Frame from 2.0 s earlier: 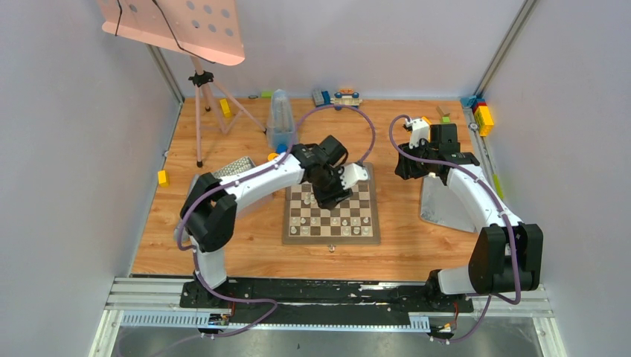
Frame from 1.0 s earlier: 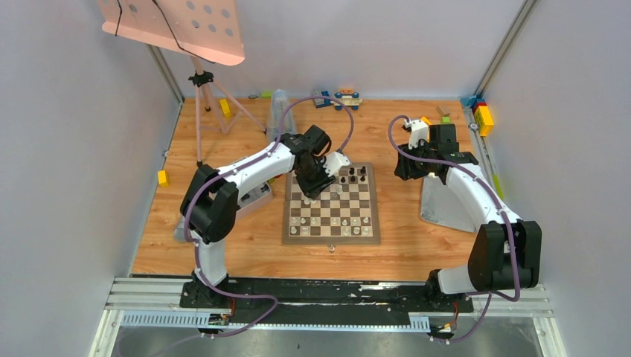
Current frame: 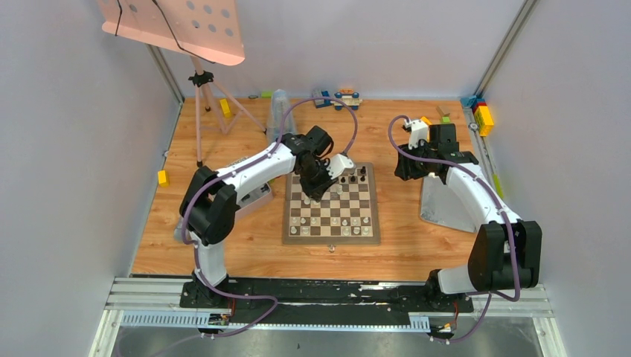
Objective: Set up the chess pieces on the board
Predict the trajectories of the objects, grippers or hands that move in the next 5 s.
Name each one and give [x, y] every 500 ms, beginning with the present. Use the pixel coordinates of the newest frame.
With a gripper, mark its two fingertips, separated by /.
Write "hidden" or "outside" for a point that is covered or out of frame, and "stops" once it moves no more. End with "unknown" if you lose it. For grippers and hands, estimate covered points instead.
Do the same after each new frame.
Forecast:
white chess piece: [315, 197] [319, 208] [322, 220] [324, 229] stops
white chess piece: [338, 188] hidden hidden hidden hidden hidden hidden hidden [338, 190] hidden [335, 227]
robot's left gripper: [319, 199]/[320, 201] [327, 227]/[327, 228] [325, 231]/[325, 233] [329, 229]/[329, 231] [328, 225]/[329, 233] [332, 185]/[337, 201] [340, 181]/[345, 195] [341, 187]/[343, 192] [342, 192]/[342, 194] [340, 215]/[341, 218] [337, 225]/[337, 227]

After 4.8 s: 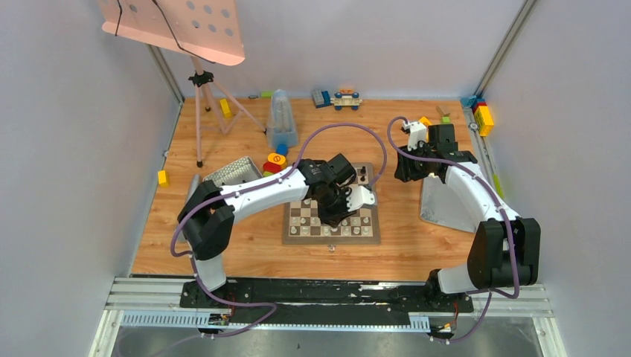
white chess piece: [307, 201] [307, 201] [307, 201] [307, 201] [307, 201] [307, 201] [307, 201] [312, 220] [314, 228] stops
robot's left gripper: [336, 224]/[336, 227] [338, 226]/[338, 228] [338, 224]/[339, 232] [322, 192]/[326, 205] [304, 188]/[310, 198] [307, 196]/[310, 201] [309, 200]/[309, 200] [317, 214]/[317, 214] [317, 229]/[317, 229] stops

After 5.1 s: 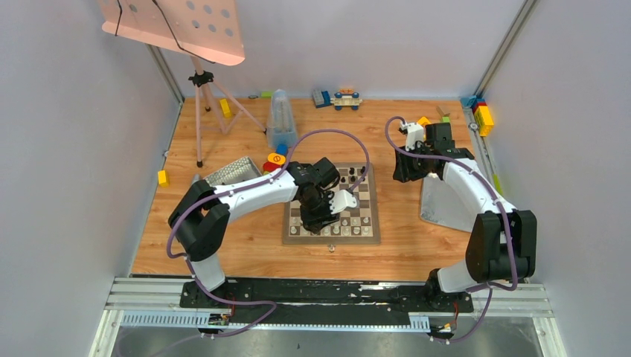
white pawn: hidden hidden [307, 195] [308, 196] [318, 204] [325, 218] stops
robot's left gripper: [316, 222]/[317, 233] [307, 185]/[312, 197] [304, 186]/[311, 197] [310, 195]/[310, 196] [323, 204]/[323, 205] [326, 217]/[326, 217] [328, 220]/[328, 221] [327, 217]/[329, 223] [321, 202]/[325, 217] [261, 164]/[273, 176] [237, 176]/[249, 183]

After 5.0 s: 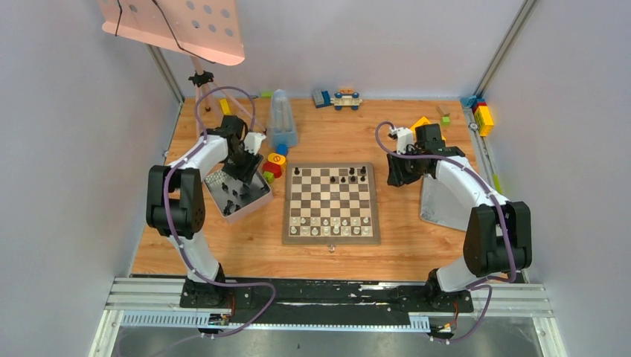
black chess piece: [246, 184] [246, 183] [247, 167] [286, 156] [307, 162] [313, 168] stops
robot's left gripper: [237, 178]/[249, 184] [244, 182]/[248, 184] [247, 170]/[248, 171] [289, 146]/[290, 147] [309, 162]/[310, 164] [316, 168]/[317, 169] [317, 170]/[319, 172] [316, 169]/[319, 173] [303, 161]/[313, 172] [230, 158]/[244, 165] [214, 180]/[227, 184]

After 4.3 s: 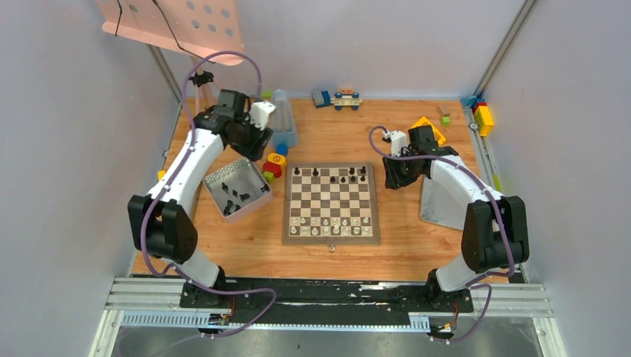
black chess piece: [225, 187] [225, 187] [225, 187] [225, 187] [228, 179] [265, 168] [314, 161] [336, 163] [343, 169] stops
robot's left gripper: [250, 148]/[263, 158] [216, 175]/[230, 180] [217, 183]/[226, 186] [223, 185]/[225, 186] [225, 175]/[226, 176] [263, 171]/[264, 171] [319, 156]/[320, 157] [342, 163]/[343, 164] [344, 168]/[345, 169] [344, 171]/[345, 172] [343, 170]/[346, 175]
robot's right gripper: [386, 186]/[392, 183] [385, 188]/[391, 185] [385, 188]/[391, 185] [385, 188]/[391, 185] [385, 190]/[390, 187] [385, 190]/[390, 187] [390, 184]/[396, 182] [403, 174]/[410, 172] stops

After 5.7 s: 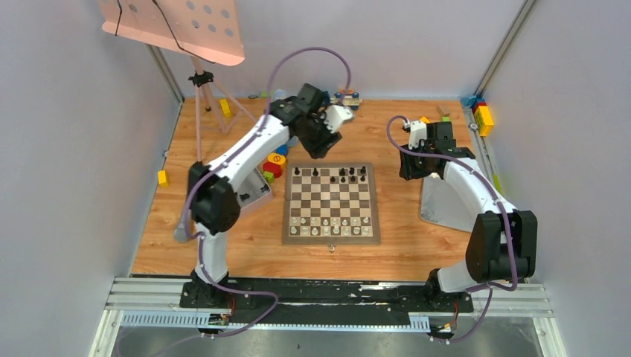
black pawn: hidden hidden [235, 192] [235, 192] [236, 186] [263, 168] [309, 168] [323, 176] stops
robot's left gripper: [315, 143]/[323, 156] [232, 173]/[245, 180] [229, 188]/[237, 193] [231, 191]/[235, 193] [234, 189]/[235, 190] [265, 160]/[265, 161] [317, 173]/[317, 174] [326, 177]/[326, 178] [324, 181]/[324, 182] stops

